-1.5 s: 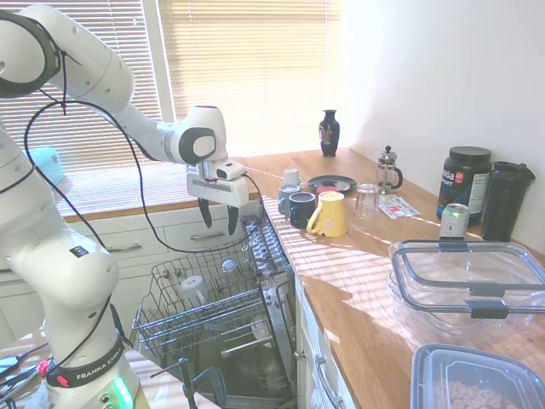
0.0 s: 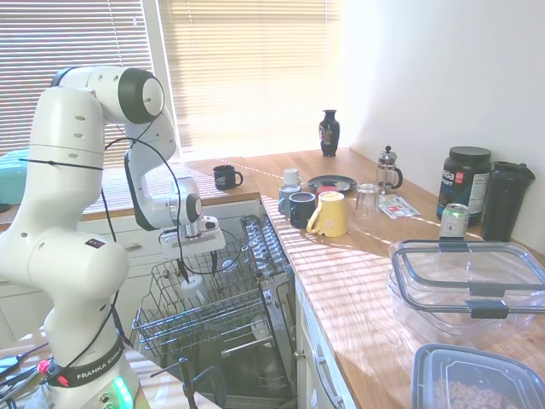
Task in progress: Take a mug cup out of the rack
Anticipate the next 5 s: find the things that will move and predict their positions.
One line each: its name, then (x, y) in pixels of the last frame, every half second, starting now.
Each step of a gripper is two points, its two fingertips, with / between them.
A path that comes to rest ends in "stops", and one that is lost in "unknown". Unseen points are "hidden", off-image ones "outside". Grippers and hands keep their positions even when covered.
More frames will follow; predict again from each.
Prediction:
white mug: (195, 291) (195, 291) (195, 291) (195, 291) (195, 291) (195, 291) (196, 291) (193, 276) (196, 269) (204, 251) (214, 226)
gripper: (214, 276)/(191, 282) (213, 283)/(191, 290) (210, 296)/(189, 303) (215, 300)/(194, 307) (211, 302)/(198, 306) (205, 304)/(202, 305) (206, 302)/(204, 303) (202, 283)/(201, 284) (202, 280)/(201, 280) (212, 260)/(211, 260) (219, 235)/(217, 236)

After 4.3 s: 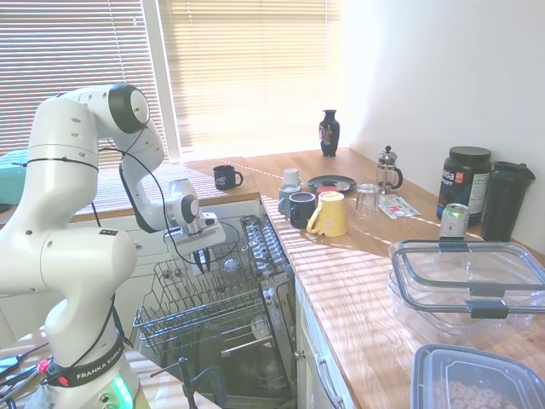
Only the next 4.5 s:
white mug: (200, 262) (210, 236) (221, 208) (237, 190) (250, 186) (258, 189) (266, 191) (270, 194) stops
gripper: (209, 268)/(208, 268) (218, 244)/(216, 245) (223, 219)/(221, 219) (240, 198)/(239, 198) (260, 193)/(258, 193) (264, 198)/(263, 198) (269, 200)/(268, 200) (274, 204)/(272, 204) stops

